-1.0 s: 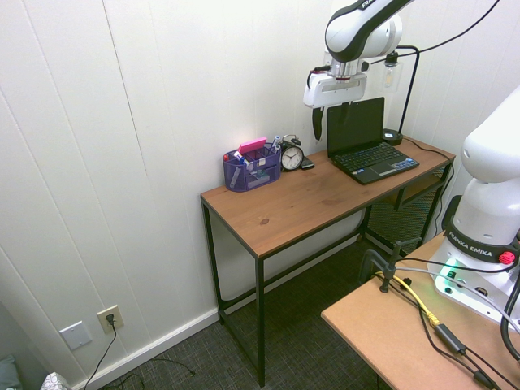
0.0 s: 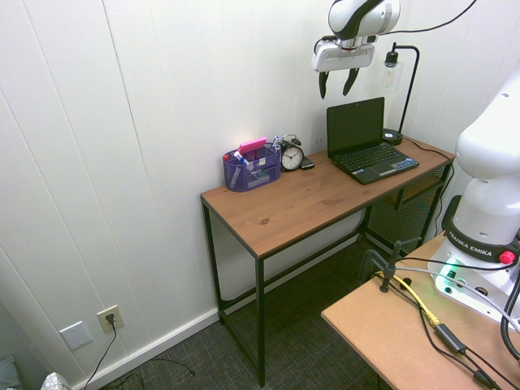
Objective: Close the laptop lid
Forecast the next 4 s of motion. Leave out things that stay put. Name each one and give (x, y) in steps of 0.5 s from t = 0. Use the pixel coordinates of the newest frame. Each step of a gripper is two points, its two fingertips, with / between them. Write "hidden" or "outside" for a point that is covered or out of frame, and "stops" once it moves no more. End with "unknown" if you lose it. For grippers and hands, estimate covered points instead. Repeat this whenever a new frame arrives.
black laptop: (366, 143) (366, 143) (366, 143) (366, 143) (367, 143) (368, 144) (370, 147) (372, 155) (374, 160)
robot gripper: (323, 98)/(344, 95) (332, 97)/(353, 95) (338, 99)/(359, 98) (339, 105)/(357, 104) (346, 107)/(355, 106) (355, 111)/(358, 111) (368, 121)/(371, 121) (379, 134)/(382, 134) (383, 153)/(385, 153)

